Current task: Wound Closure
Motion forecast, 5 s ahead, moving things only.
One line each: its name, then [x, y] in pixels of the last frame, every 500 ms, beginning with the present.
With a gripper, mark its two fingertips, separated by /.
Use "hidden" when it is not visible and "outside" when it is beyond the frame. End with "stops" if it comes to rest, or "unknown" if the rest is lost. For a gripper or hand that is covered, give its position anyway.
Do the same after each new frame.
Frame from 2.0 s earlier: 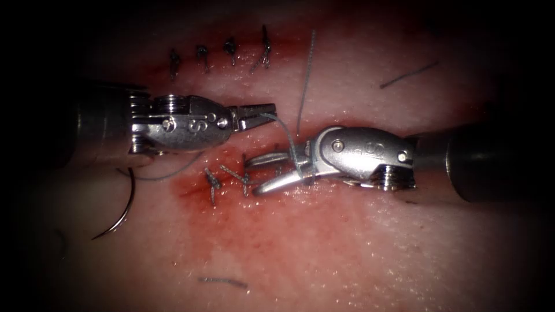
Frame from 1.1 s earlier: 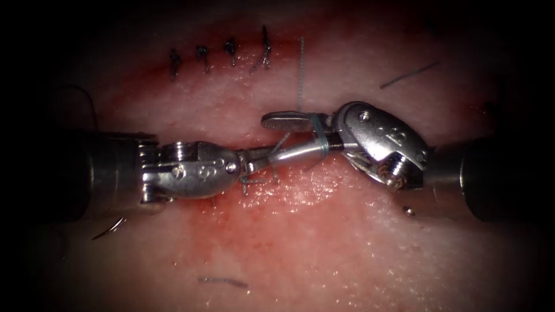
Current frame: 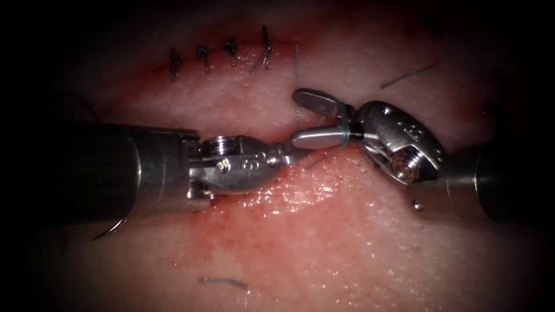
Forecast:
long suture thread: [221, 134] [221, 137] [221, 128] [217, 124] [210, 128] [199, 113] [188, 97] [182, 86] [180, 78] [180, 72] [182, 69]
left gripper: [316, 137]/[318, 145] [310, 143]/[315, 152] [317, 127]/[320, 133] [308, 117]/[312, 126] [290, 133]/[294, 140] [263, 77]/[267, 84] [236, 22]/[241, 28] outside outside outside outside
right gripper: [293, 95]/[292, 140] [299, 99]/[290, 129] [306, 87]/[292, 109] [296, 81]/[278, 101] [294, 82]/[290, 88] [295, 111]/[291, 119] [295, 140]/[291, 150] [302, 158]/[297, 167] [308, 169]/[304, 178] [305, 181]/[301, 190] [305, 185]/[299, 200]

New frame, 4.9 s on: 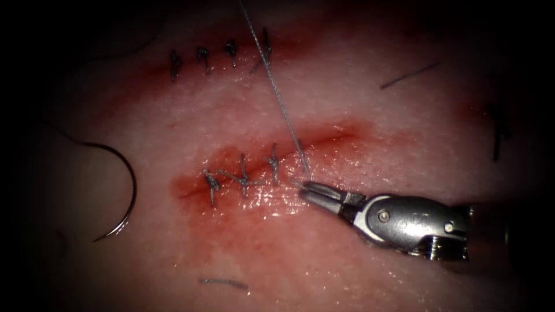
long suture thread: [180, 68] [190, 73] [200, 84] [209, 110] [210, 134] [211, 136] [212, 138] [213, 140] [215, 143] stops
left gripper: outside outside outside [212, 66]/[217, 78] [228, 125]/[233, 137] [249, 133]/[253, 144] [271, 141]/[273, 150] [278, 138]/[281, 148] [279, 136]/[282, 147] [275, 136]/[279, 147] [272, 142]/[275, 152]
right gripper: [304, 185]/[300, 194] [310, 187]/[296, 223] [321, 183]/[300, 236] [329, 168]/[314, 205] [313, 152]/[311, 161] [288, 137]/[287, 147] [263, 123]/[263, 132] [280, 170]/[285, 179] [291, 187]/[311, 208] [283, 190]/[316, 222] [290, 200]/[308, 218]

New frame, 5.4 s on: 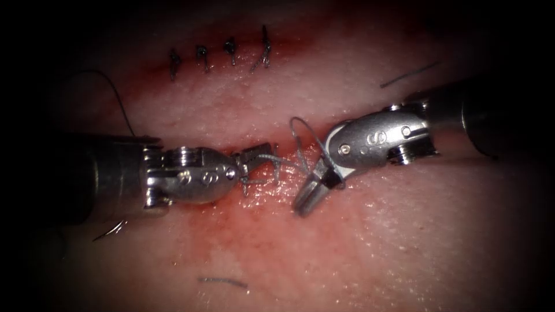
curved suture needle: [124, 191] [125, 189] [127, 188] [119, 208] [114, 217] [114, 217] [114, 217] [114, 217] [114, 217] hidden hidden
long suture thread: [212, 147] [203, 163] [200, 192] [206, 201] [217, 208] [224, 201] [230, 185] [232, 142] [238, 141] [233, 152] [228, 163]
short thread scrap: [224, 282] [224, 282] [223, 288] [219, 302] stops
left gripper: [269, 146]/[272, 155] [274, 191]/[277, 201] [272, 277]/[277, 287] outside outside outside [292, 229]/[297, 244] [292, 103]/[296, 117] [274, 88]/[277, 101] [285, 113]/[289, 124] [297, 138]/[301, 148]
right gripper: [295, 208]/[302, 215] [293, 198]/[299, 206] [297, 155]/[303, 162] [292, 118]/[298, 126] [280, 117]/[285, 126] [306, 84]/[311, 117] [315, 71]/[320, 116] [269, 133]/[268, 143] [265, 155]/[265, 166] [277, 134]/[271, 145] [289, 112]/[277, 125]

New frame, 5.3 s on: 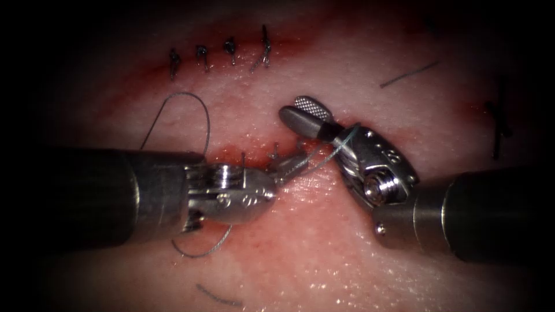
long suture thread: [225, 169] [225, 169] [224, 170] [221, 171] [218, 169] [214, 156] [206, 124] [200, 106] [198, 102] stops
left gripper: [304, 153]/[308, 162] [304, 154]/[308, 164] [300, 157]/[305, 166] [292, 159]/[296, 168] [276, 152]/[280, 161] [246, 115]/[250, 125] [221, 37]/[225, 41] outside outside outside outside
right gripper: [297, 100]/[280, 113] [308, 102]/[285, 116] [311, 102]/[284, 117] [299, 108]/[275, 122] [292, 112]/[282, 120] [291, 121]/[287, 127] [292, 141]/[287, 148] [294, 154]/[289, 169] [299, 159]/[291, 187] [303, 164]/[294, 205] [323, 145]/[305, 192]

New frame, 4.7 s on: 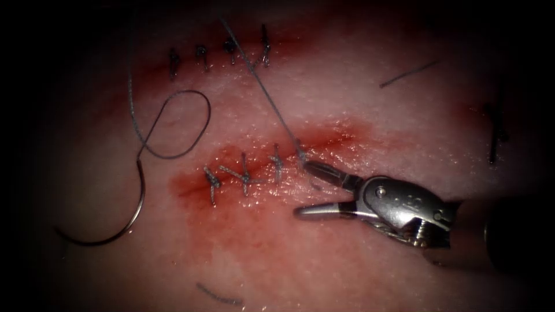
long suture thread: [195, 97] [198, 102] [198, 99] [201, 97] [216, 95] [231, 93] [234, 105] [189, 176] [182, 191] stops
left gripper: outside outside outside outside outside outside [215, 71]/[224, 89] [263, 255]/[268, 269] [248, 257]/[260, 311] [254, 206]/[263, 287] [304, 155]/[322, 203]
right gripper: [305, 166]/[295, 212] [335, 132]/[312, 178] [303, 114]/[279, 161] [277, 101]/[255, 145] [277, 103]/[261, 134] [277, 104]/[268, 123] [299, 100]/[295, 107] [405, 69]/[402, 76] [397, 56]/[388, 98] [381, 57]/[374, 112] [376, 61]/[370, 117]

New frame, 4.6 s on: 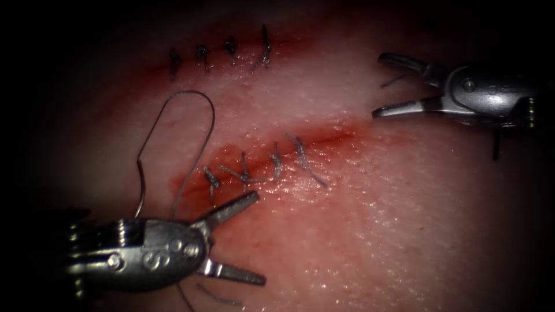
left gripper: [258, 196]/[265, 281] [307, 155]/[325, 202] [320, 153]/[342, 200] [320, 158]/[338, 199] [321, 163]/[335, 198] [317, 165]/[328, 193] [311, 166]/[319, 186] [304, 166]/[310, 178] [301, 164]/[305, 173] [307, 168]/[311, 176] [312, 171]/[316, 179]
right gripper: [379, 58]/[373, 114] [375, 61]/[370, 118] [372, 65]/[367, 121] [371, 66]/[366, 123] [370, 68]/[365, 124] [362, 77]/[360, 133] [350, 91]/[352, 147] [339, 105]/[343, 161] [297, 131]/[305, 183] [276, 133]/[283, 185] [261, 142]/[273, 193]

